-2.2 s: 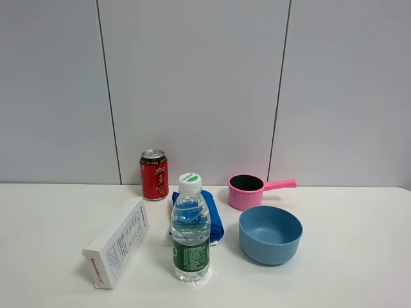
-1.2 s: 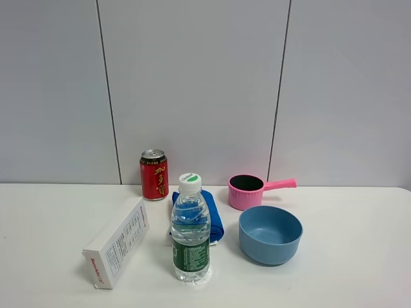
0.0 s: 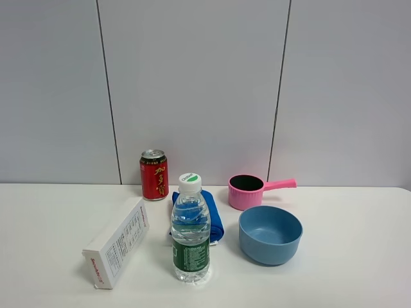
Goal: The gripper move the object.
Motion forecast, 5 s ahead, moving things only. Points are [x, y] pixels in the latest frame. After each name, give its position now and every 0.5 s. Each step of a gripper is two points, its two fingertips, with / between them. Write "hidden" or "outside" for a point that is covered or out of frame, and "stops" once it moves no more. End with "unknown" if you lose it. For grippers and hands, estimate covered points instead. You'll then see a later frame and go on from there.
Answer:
black robot gripper: outside outside outside [252, 102]/[296, 108] [226, 127]/[272, 132] [199, 153]/[247, 157] [185, 176]/[232, 180] [180, 197]/[225, 202] [178, 209]/[221, 214] [183, 212]/[212, 216] [189, 214]/[200, 216]

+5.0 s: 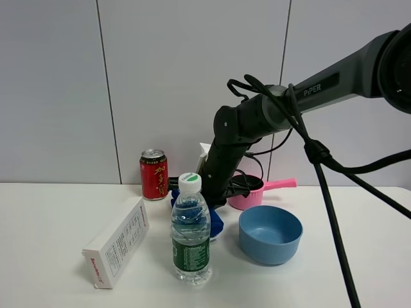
blue towel: [196, 216] [210, 180] [243, 131] [303, 120] [348, 140] [350, 172] [325, 200] [338, 207] [340, 216] [340, 225] [340, 234]
black robot gripper: [189, 214]/[200, 216] [202, 171]/[214, 173] [236, 115]/[250, 117] [295, 98]/[312, 99] [337, 118]/[354, 119] [341, 157]/[355, 159] [317, 186]/[329, 188] [328, 193]/[341, 195] [326, 204]/[351, 204] [322, 215]/[360, 213] [319, 223]/[369, 218]

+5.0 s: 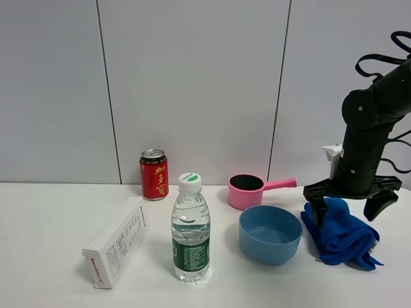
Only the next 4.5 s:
black robot gripper: [319, 226]/[369, 221] [336, 158]/[388, 153] [358, 94]/[410, 89] outside outside outside outside outside outside outside

